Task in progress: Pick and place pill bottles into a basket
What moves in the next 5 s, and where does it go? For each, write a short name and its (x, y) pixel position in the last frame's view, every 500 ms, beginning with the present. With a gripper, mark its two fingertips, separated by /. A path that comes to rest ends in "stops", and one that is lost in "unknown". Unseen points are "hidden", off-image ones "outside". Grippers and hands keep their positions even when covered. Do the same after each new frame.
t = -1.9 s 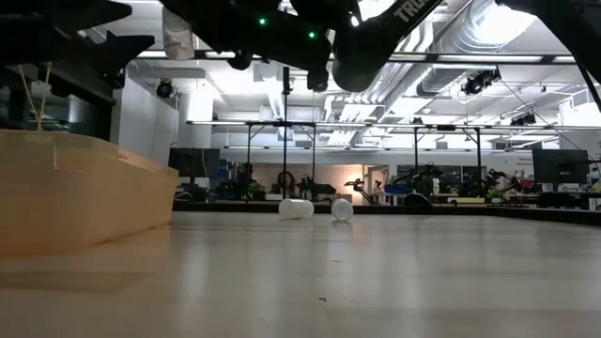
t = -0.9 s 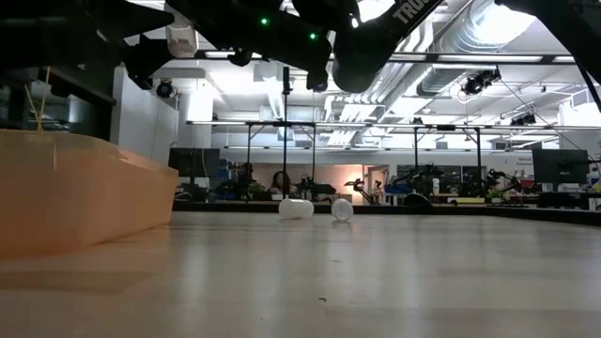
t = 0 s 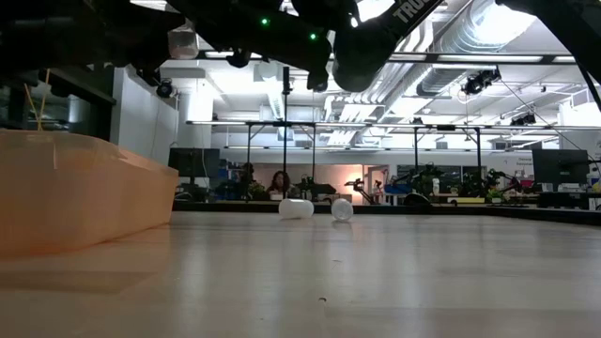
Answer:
translucent pill bottle: (181, 30) (171, 35) (140, 76) (126, 109) (67, 53) (32, 52) (11, 85) (15, 108) hidden hidden hidden
robot's left gripper: (196, 37)/(186, 19) (187, 42)/(171, 23) (157, 85)/(139, 66) (142, 118)/(130, 105) (95, 66)/(59, 38) (45, 64)/outside (32, 107)/outside (44, 124)/outside (51, 129)/outside (117, 77)/(83, 49) (126, 56)/(102, 33)
robot's right gripper: outside/(168, 2) outside/(192, 10) (254, 25)/(267, 34) (267, 64)/(280, 73) (267, 63)/(279, 72) (267, 63)/(279, 72) (267, 63)/(279, 72) (266, 62)/(278, 72) (266, 62)/(278, 71) (278, 102)/(289, 105) (308, 159)/(320, 167)

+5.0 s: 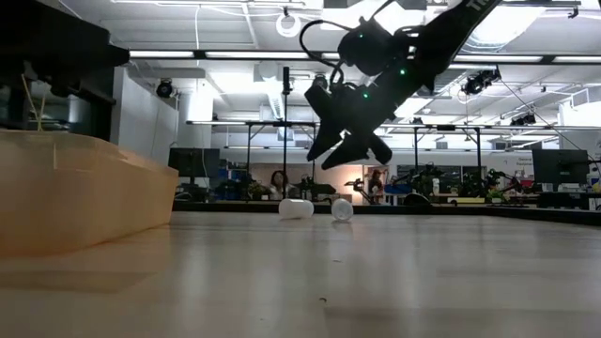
translucent pill bottle: (343, 209) (343, 209) (343, 209) (347, 210) (356, 210) (328, 149) (295, 52) (279, 4) hidden hidden hidden
robot's left gripper: (126, 56)/(102, 33) (125, 62)/(100, 43) (123, 61)/(94, 40) (123, 61)/(94, 40) (123, 61)/(94, 39) (124, 57)/(96, 33) (169, 43)/(156, 11) outside outside outside outside
robot's right gripper: (308, 159)/(320, 167) (329, 168)/(340, 171) (330, 191)/(353, 197) (331, 209)/(353, 213) (336, 216)/(351, 219) (316, 183)/(328, 187) (263, 3)/(270, 17) outside outside stops

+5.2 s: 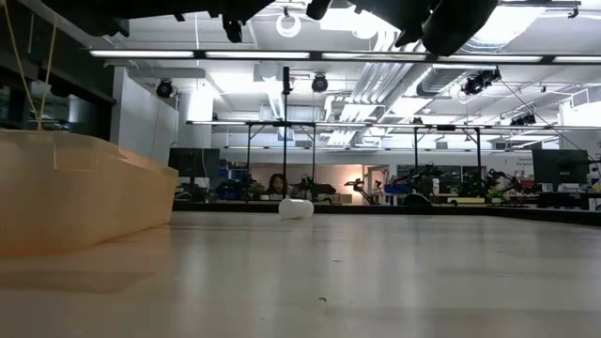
translucent pill bottle: hidden hidden (193, 3) (83, 49) (58, 97) (59, 135) hidden hidden (8, 129) hidden hidden
robot's left gripper: outside outside (190, 19)/(187, 13) (74, 63)/(59, 58) (43, 100)/(25, 96) (44, 133)/(28, 127) (63, 148)/(56, 142) (4, 133)/(11, 129) (1, 129)/(19, 125) outside/(20, 121) (38, 127)/(53, 108)
robot's right gripper: outside outside outside outside outside/(321, 1) (315, 6)/(323, 17) (319, 26)/(327, 34) (319, 27)/(327, 34) (320, 30)/(328, 37) stops

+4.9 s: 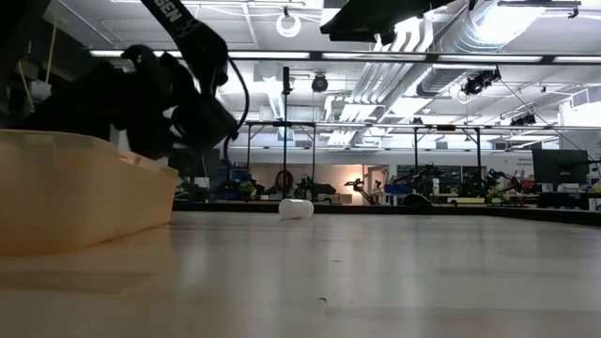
white pill bottle: (296, 208) (296, 208) (296, 208) (296, 208) (296, 208) (295, 208) (262, 161) (229, 115) (195, 68) (160, 94) (125, 120)
robot's left gripper: (15, 129)/(35, 114) (179, 116)/(181, 104) (247, 50)/(248, 37) (247, 57)/(250, 45) (245, 59)/(247, 47) (244, 60)/(246, 48) (229, 66)/(231, 53) (205, 65)/(210, 49) (164, 55)/(166, 32) (151, 56)/(150, 35) (146, 57)/(145, 37)
robot's right gripper: (320, 32)/(328, 38) (324, 40)/(332, 43) (318, 110)/(317, 107) (302, 171)/(296, 162) (309, 201)/(297, 193) (311, 215)/(300, 207) (306, 196)/(299, 191) (251, 99)/(244, 89) (214, 79)/(209, 63) (171, 111)/(163, 93) (137, 113)/(125, 93)

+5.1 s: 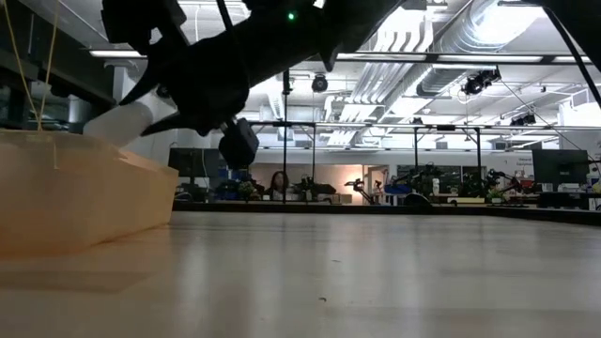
white pill bottle: (118, 125) (110, 123) (134, 138) hidden hidden hidden hidden hidden hidden hidden hidden
robot's left gripper: (146, 57)/(145, 37) (147, 57)/(146, 37) (149, 58)/(149, 38) (149, 58)/(149, 38) (152, 59)/(152, 41) (189, 45)/(190, 32) (222, 39)/(220, 29) (163, 41)/(154, 26) (155, 62)/(143, 49) stops
robot's right gripper: (141, 124)/(127, 105) (136, 123)/(120, 103) (156, 137)/(139, 118) (160, 139)/(137, 114) (157, 89)/(142, 59) (219, 33)/(220, 28) (388, 15)/(388, 17) (452, 38)/(452, 38) (478, 48)/(478, 48) (464, 67)/(463, 67) (462, 84)/(461, 84)

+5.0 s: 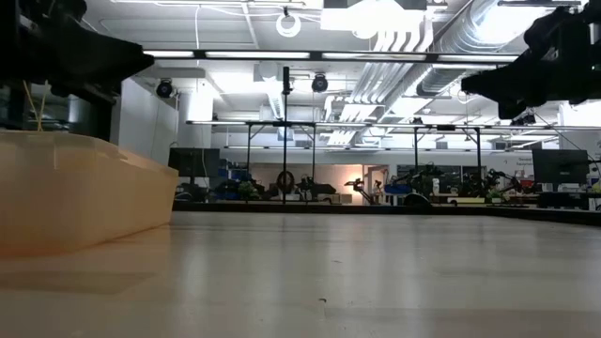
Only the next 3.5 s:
robot's left gripper: (154, 62)/(141, 51) (168, 84)/(160, 76) (167, 96)/(159, 90) stops

